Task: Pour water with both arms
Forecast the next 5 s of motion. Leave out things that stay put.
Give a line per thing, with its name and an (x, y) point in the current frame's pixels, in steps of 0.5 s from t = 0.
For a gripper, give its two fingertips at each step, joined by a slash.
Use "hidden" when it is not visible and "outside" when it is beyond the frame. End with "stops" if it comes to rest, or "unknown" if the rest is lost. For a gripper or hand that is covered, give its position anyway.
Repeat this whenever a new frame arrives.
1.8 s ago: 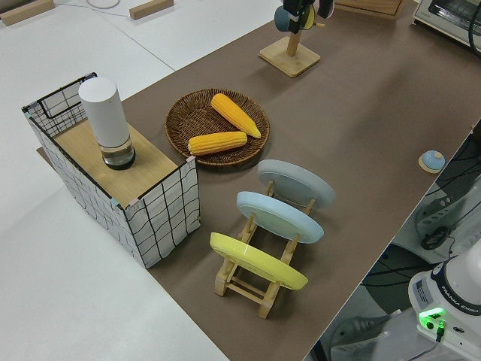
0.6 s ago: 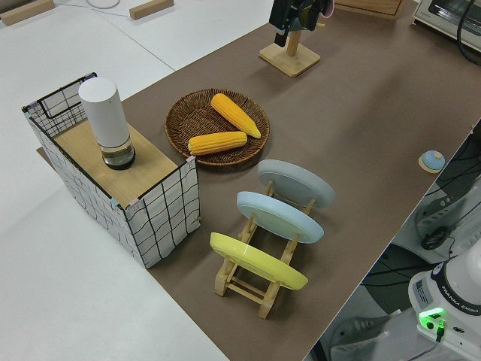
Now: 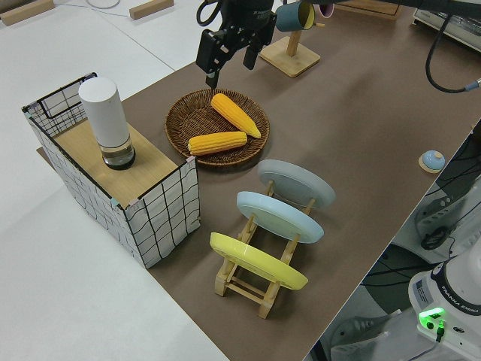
white and clear water bottle: (107, 124) (107, 124) (107, 124) (107, 123) (106, 120) (104, 117) (126, 90) (159, 51) (208, 37) (266, 36) (292, 46)
pink mug: (324, 5) (324, 5) (324, 5) (324, 5) (324, 4) (323, 3) hidden hidden hidden (366, 8) (361, 33)
robot's left gripper: (245, 70)/(210, 87) (176, 113)/(132, 134) (132, 101)/(87, 124) (119, 109)/(77, 132) (119, 112)/(82, 133) (111, 115)/(86, 131) (117, 91)/(92, 109) (148, 43)/(123, 62) (214, 27)/(193, 42) (278, 36)/(262, 50) (302, 53)/(287, 66)
robot's right gripper: outside (358, 5)/(353, 15) (337, 2)/(331, 12) outside/(325, 3) outside outside outside outside outside outside (383, 21)/(383, 22)

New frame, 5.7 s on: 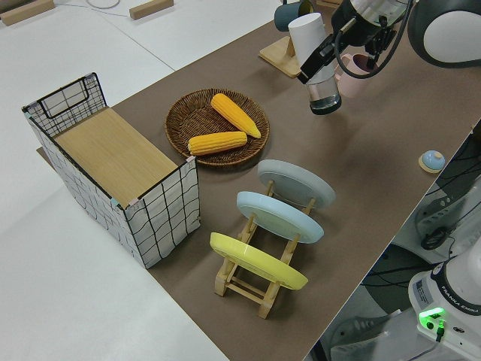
white and clear water bottle: (315, 65) (327, 75) (337, 79) (345, 77) (356, 83) (368, 88) (371, 95) (370, 101) stops
pink mug: (354, 75) (339, 96) (331, 108) stops
robot's left gripper: (317, 68)/(302, 81) (332, 81)/(317, 93) (336, 85)/(322, 97) (348, 78)/(333, 90) (369, 81)/(354, 91) (373, 91)/(358, 99) (372, 100)/(358, 109) (372, 106)/(358, 114) stops
robot's right gripper: (368, 67)/(367, 68) (352, 97)/(351, 97) (346, 99)/(337, 100) (352, 81)/(333, 81) (386, 20)/(367, 19) outside outside outside stops

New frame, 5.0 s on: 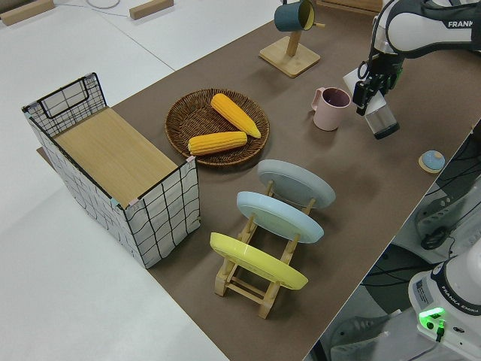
white and clear water bottle: (371, 103) (367, 97) (359, 89) (323, 67) (287, 44) (247, 29) (192, 47) (136, 65) (120, 87) (113, 110) (110, 125)
robot's left gripper: (374, 106)/(360, 115) (371, 102)/(357, 110) (365, 96)/(351, 105) (353, 96)/(341, 107) (300, 48)/(287, 62) (248, 26)/(233, 39) (185, 42)/(162, 54) (143, 63)/(115, 78) (118, 87)/(90, 102) (118, 116)/(92, 131) (118, 121)/(92, 137)

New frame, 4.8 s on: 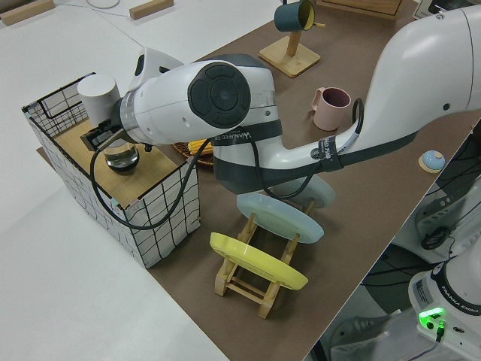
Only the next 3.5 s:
white and clear water bottle: (110, 123) (110, 128) (110, 132) stops
robot's left gripper: (118, 119)/(92, 135) (118, 124)/(92, 139) (121, 121)/(81, 145) (127, 122)/(85, 149) (144, 112)/(103, 141) (180, 120)/(139, 147) (244, 77)/(208, 101) (296, 33)/(263, 48)

